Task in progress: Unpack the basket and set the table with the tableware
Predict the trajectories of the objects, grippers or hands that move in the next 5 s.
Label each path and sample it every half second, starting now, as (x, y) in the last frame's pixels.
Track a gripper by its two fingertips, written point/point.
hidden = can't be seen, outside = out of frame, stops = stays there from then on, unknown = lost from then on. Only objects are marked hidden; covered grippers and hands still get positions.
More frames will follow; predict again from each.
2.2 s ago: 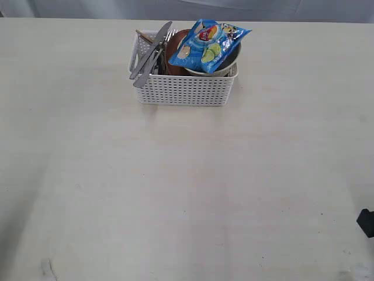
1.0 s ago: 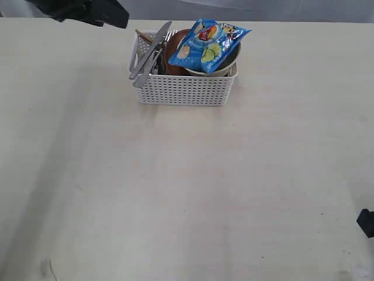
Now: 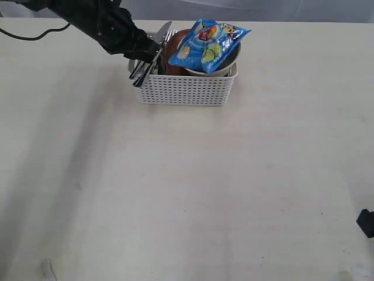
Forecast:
silver table knife: (151, 50) (154, 49) (152, 33) (130, 29) (113, 100) (145, 162) (161, 159) stops
silver fork: (154, 59) (151, 64) (142, 70) stops
robot's left gripper: (142, 54)/(155, 59) (148, 54)/(151, 55) (146, 38)/(150, 40) (130, 6)/(135, 8) (111, 113)/(116, 114) (150, 165)/(156, 164) (155, 164)/(161, 162) (157, 87)/(178, 88) outside outside/(130, 3) (207, 30)/(230, 34)

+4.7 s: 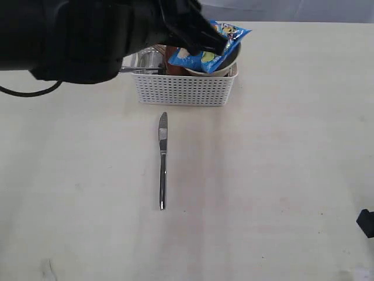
silver fork: (141, 69) (141, 69) (141, 69) (141, 69) (141, 68) (141, 68) (139, 56) (130, 35) (156, 99) (172, 154) (169, 157)
robot's left gripper: (171, 1)/(190, 12) (166, 34)/(192, 38) (103, 44)/(124, 64) (128, 55)/(131, 86) (126, 46)/(130, 77) (122, 65)/(124, 78) (120, 50)/(122, 60) (112, 19)/(113, 20) (150, 120)/(151, 122) (148, 122)/(149, 123) (155, 141)/(155, 143)

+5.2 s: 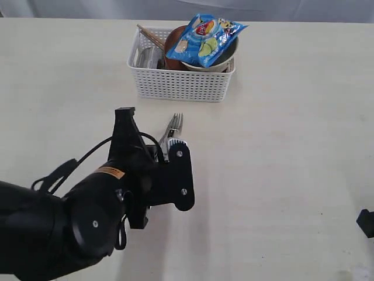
silver fork: (167, 157) (171, 146) (180, 158) (178, 149) (179, 148) (181, 147) (182, 146) (182, 146) (182, 146) (186, 148) (194, 151)
robot's left gripper: (154, 152)/(154, 153) (163, 142)/(163, 143) (169, 161)/(169, 162) (173, 155)/(174, 159) (158, 148)/(164, 176) (170, 156)/(180, 183) (180, 129)/(195, 133) (185, 146)/(198, 153) (179, 139)/(191, 145) (185, 146)/(192, 150) (196, 154)/(196, 154)

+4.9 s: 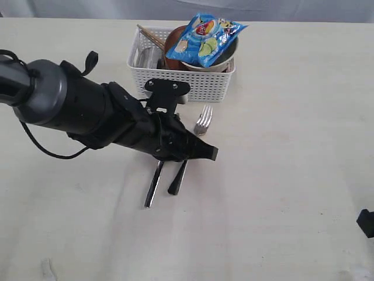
silver fork: (191, 149) (201, 156) (201, 156) (201, 156) (201, 156) (201, 156) (201, 156) (202, 156) (206, 156) (208, 157) (208, 162)
robot's left gripper: (192, 151)/(192, 151) (196, 156)/(208, 158) (178, 97)/(194, 107) outside/(92, 14) (144, 5)/(149, 3) (71, 77)/(72, 78) (187, 140)/(204, 151) (204, 153)/(222, 165) (204, 155)/(211, 161) (212, 161)/(214, 161) (205, 162)/(207, 162)

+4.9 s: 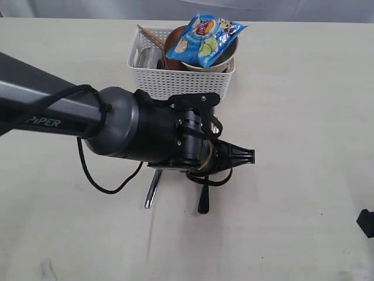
silver table knife: (162, 159) (162, 159) (162, 159) (162, 159) (162, 159) (180, 154) (192, 152) (195, 154) stops
robot's left gripper: (207, 163)/(209, 163) (197, 159)/(211, 160) (168, 130)/(194, 136) (148, 142)/(171, 153) (151, 158)/(170, 168) (182, 157)/(187, 158) (191, 158)/(196, 158) (192, 161)/(197, 161) (181, 160)/(203, 162) (178, 87)/(201, 94) (208, 42)/(232, 65)

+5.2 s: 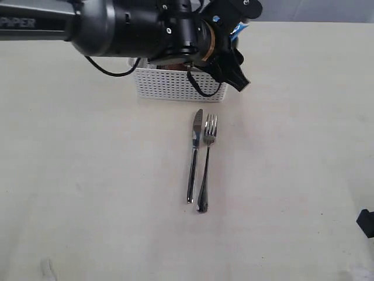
white ceramic bowl: (207, 48) (207, 40) hidden hidden hidden (243, 11) (292, 11) (320, 67) (278, 138) (289, 155) (293, 157)
blue chip bag: (205, 40) (199, 26) hidden hidden hidden (197, 41) (209, 47) stops
robot's left gripper: (213, 42)/(234, 65) (204, 37)/(221, 56) (212, 40)/(213, 41) (247, 29)/(248, 31) (266, 24)/(268, 24) outside (293, 13)/(294, 14) (249, 68)/(249, 70) (259, 166)/(258, 168) (289, 176)/(289, 178) (272, 174)/(271, 176)

